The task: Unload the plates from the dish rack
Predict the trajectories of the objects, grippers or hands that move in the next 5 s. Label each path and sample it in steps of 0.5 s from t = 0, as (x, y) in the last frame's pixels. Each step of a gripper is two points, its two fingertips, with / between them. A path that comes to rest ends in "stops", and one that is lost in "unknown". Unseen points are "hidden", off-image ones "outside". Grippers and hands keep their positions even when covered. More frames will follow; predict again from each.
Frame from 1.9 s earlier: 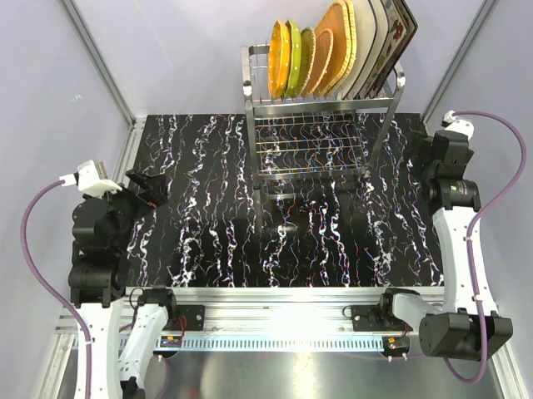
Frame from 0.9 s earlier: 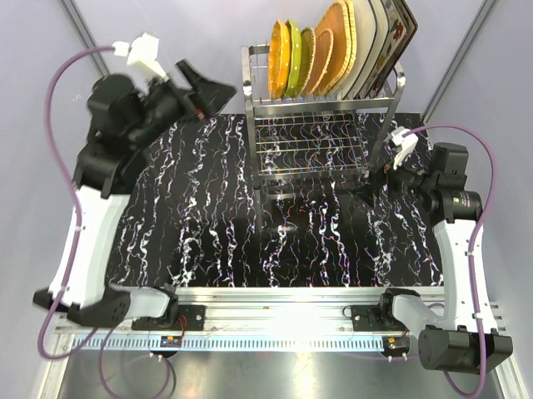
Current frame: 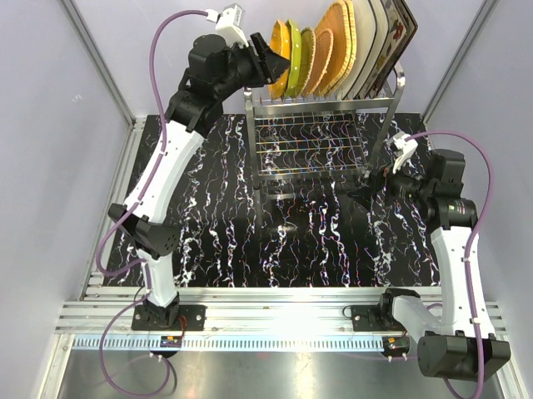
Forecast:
orange polka-dot plate: (279, 59) (279, 59) (279, 59) (279, 59) (279, 59) (278, 59) (276, 58) (274, 57) (274, 57) (273, 57) (264, 44)
robot's left gripper: (275, 63)/(288, 61) (280, 68)/(290, 67) (282, 68)/(289, 68) (282, 66)/(286, 66) (284, 68)/(288, 68) (284, 67)/(287, 68) (277, 56)/(280, 56) (275, 48)/(277, 48) (273, 46)/(275, 45) (272, 42)/(273, 42) (262, 16)/(263, 15)

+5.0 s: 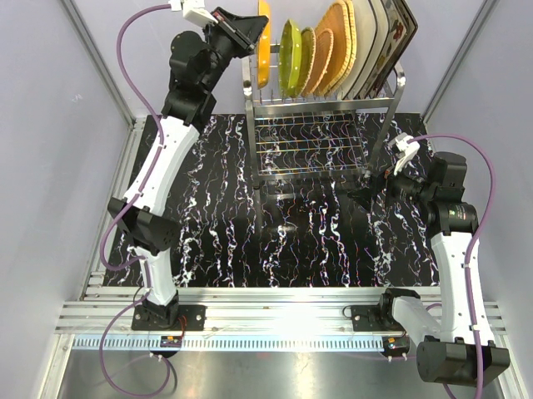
orange polka-dot plate: (263, 42) (261, 40) (253, 37) (246, 35) (244, 57) (254, 111) (267, 156) (276, 179) (282, 186) (281, 194) (281, 201)
robot's left gripper: (262, 15)/(263, 15) (260, 12)/(261, 12) (256, 6)/(257, 5) outside (230, 21)/(230, 21) (247, 79)/(247, 79) (269, 132)/(270, 131) (282, 156)/(282, 156) (292, 167)/(292, 167) (294, 175)/(294, 175) (295, 187)/(296, 187)
robot's right gripper: (349, 193)/(369, 179) (349, 193)/(369, 179) (347, 192)/(366, 179) (344, 189)/(360, 175) (341, 187)/(352, 173) (335, 184)/(344, 173) (328, 177)/(333, 183) (311, 166)/(316, 187) (308, 163)/(312, 190) (309, 163)/(312, 190) (302, 171)/(307, 198)

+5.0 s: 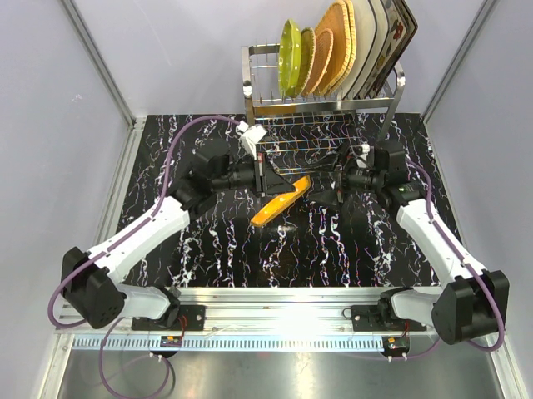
orange polka-dot plate: (281, 201) (282, 200) (283, 200) (286, 196) (302, 193) (340, 198) (368, 205) (376, 208) (376, 206) (377, 209) (378, 210)
robot's left gripper: (295, 187)/(295, 187) (302, 197)/(302, 197) (306, 209)/(306, 209) (302, 199)/(310, 212) (268, 181)/(290, 197) (221, 188)/(247, 194) (214, 192)/(240, 194) (210, 200)/(235, 201) (209, 203)/(233, 204) stops
robot's right gripper: (303, 169)/(308, 197) (292, 184)/(299, 210) (291, 195)/(294, 203) (291, 193)/(293, 198) (304, 194)/(307, 196) (345, 197)/(349, 198) (372, 206)/(376, 210) (382, 207)/(386, 211) (381, 208)/(385, 212) (382, 213)/(390, 220) (381, 213)/(393, 223)

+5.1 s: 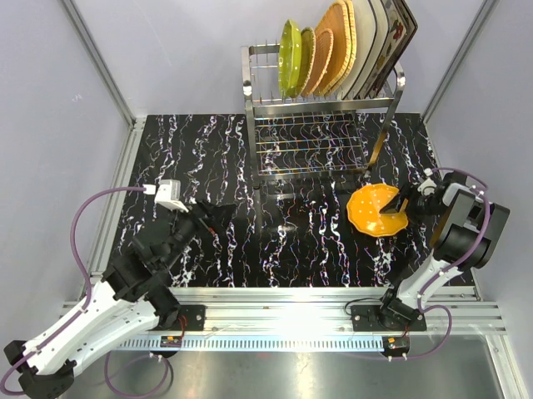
robot's left gripper: (211, 204)/(235, 204) (212, 201)/(236, 201) (214, 197)/(239, 198) (222, 173)/(250, 176) (244, 142)/(275, 148) (262, 92)/(291, 94) (277, 65)/(297, 63) (284, 68)/(301, 66) (289, 73)/(299, 73) (293, 64)/(294, 64) (293, 62)/(293, 62)
robot's right gripper: (381, 212)/(394, 223) (382, 210)/(399, 222) (389, 212)/(410, 223) (398, 206)/(421, 212) (396, 190)/(419, 191) (366, 184)/(386, 181) (360, 184)/(379, 183) stops

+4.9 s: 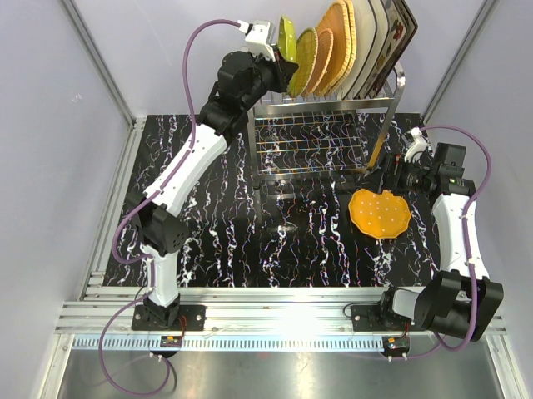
green polka-dot plate: (286, 54) (287, 55) (287, 52) (285, 43) (285, 34) (289, 27) (290, 62) (289, 111) (289, 160) (298, 180) (308, 188)
robot's left gripper: (293, 63)/(293, 63) (293, 61)/(294, 61) (293, 54)/(294, 54) (293, 48)/(293, 48) (292, 39)/(292, 40) (298, 42)/(299, 43) (293, 88)/(293, 89) (297, 179)/(297, 180) (288, 203)/(289, 203) (303, 217)/(303, 218) (310, 222)/(310, 223)
robot's right gripper: (358, 183)/(375, 184) (358, 183)/(375, 184) (358, 183)/(375, 184) (358, 183)/(375, 184) (358, 184)/(375, 185) (358, 185)/(375, 185) (361, 169)/(378, 166) (361, 160)/(373, 156) (361, 163)/(369, 156) (342, 179)/(352, 172) (334, 187)/(349, 183)

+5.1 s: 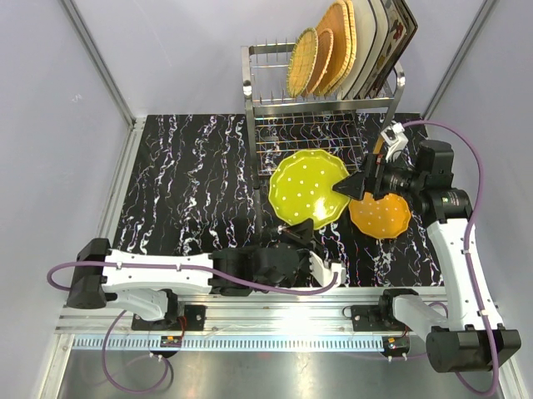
green polka-dot plate: (310, 190) (315, 194) (313, 195) (325, 194) (338, 191) (348, 194) (367, 197) (377, 203) (383, 209) stops
robot's left gripper: (312, 223)/(312, 224) (317, 227)/(317, 227) (316, 225)/(316, 229) (303, 204)/(320, 233) (267, 204)/(295, 229) (236, 204)/(268, 219) (228, 208)/(259, 219) (224, 208)/(255, 217) stops
robot's right gripper: (334, 187)/(350, 184) (332, 190)/(344, 190) (333, 191)/(336, 192) (342, 190)/(345, 192) (358, 185)/(361, 187) (367, 189)/(370, 191) (387, 191)/(390, 194) (398, 201)/(401, 204) (401, 205)/(404, 208) stops

